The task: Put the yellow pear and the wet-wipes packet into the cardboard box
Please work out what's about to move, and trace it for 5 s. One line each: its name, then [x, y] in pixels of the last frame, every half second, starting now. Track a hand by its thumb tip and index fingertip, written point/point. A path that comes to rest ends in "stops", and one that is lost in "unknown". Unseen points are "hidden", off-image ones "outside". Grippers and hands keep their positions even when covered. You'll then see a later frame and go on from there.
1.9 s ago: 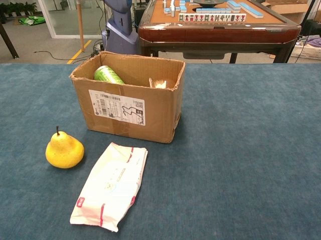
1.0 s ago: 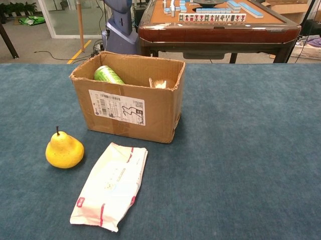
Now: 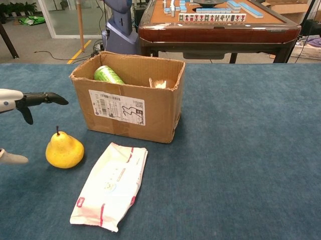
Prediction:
yellow pear: [65, 151] [65, 151] [65, 151] [65, 151] [63, 153] [55, 150] [50, 117] [73, 68] [116, 63] [134, 74] [132, 80]
five-fingered robot hand: [27, 160]/[68, 103] [46, 168]/[83, 127] [58, 164]/[87, 130] [61, 169]/[86, 139] [60, 171]/[82, 144] [55, 167]/[73, 141] [54, 135]/[67, 109] [79, 85]/[89, 59] [122, 72]/[134, 37] [131, 78]/[153, 24] [99, 104]/[131, 46]

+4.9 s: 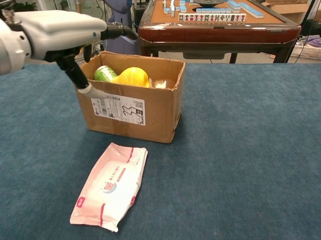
pink and white wet-wipes packet: [111, 186] [111, 186] [111, 186] [111, 186] [111, 186] [110, 188] [110, 188] [109, 182] [94, 163] [87, 152] [84, 147]
five-fingered robot hand: [107, 97]/[137, 38] [66, 134]/[108, 76] [40, 190]/[90, 146] [37, 233]/[106, 200] [50, 230]/[116, 209] [59, 239]/[124, 219] [66, 239]/[131, 225] [60, 239]/[123, 220] [31, 208]/[83, 189] [13, 187]/[66, 161] [19, 170]/[67, 137]

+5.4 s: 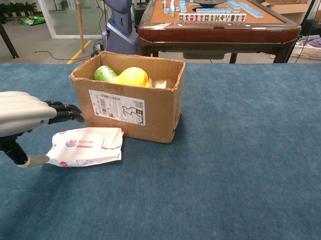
pink and white wet-wipes packet: [84, 147] [84, 147] [84, 147] [85, 148] [86, 149] [85, 149] [82, 147] [69, 123] [57, 86] [87, 61] [122, 58]
five-fingered robot hand: [49, 158]/[84, 121] [61, 158]/[89, 121] [62, 157]/[85, 123] [61, 162]/[83, 128] [62, 169]/[85, 131] [65, 165]/[83, 131] [63, 163]/[77, 132] [50, 139]/[61, 106] [37, 103]/[45, 67] [67, 79]/[73, 44] [103, 71]/[110, 33]

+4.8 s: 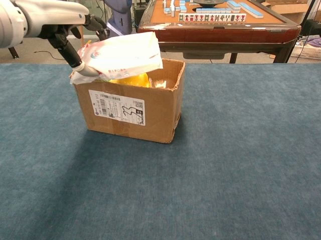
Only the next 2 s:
pink and white wet-wipes packet: [119, 58] [127, 58] [122, 61] stops
five-fingered robot hand: [98, 74]/[104, 40] [109, 67]/[120, 23] [81, 70]/[94, 24] [21, 87]/[43, 34] outside

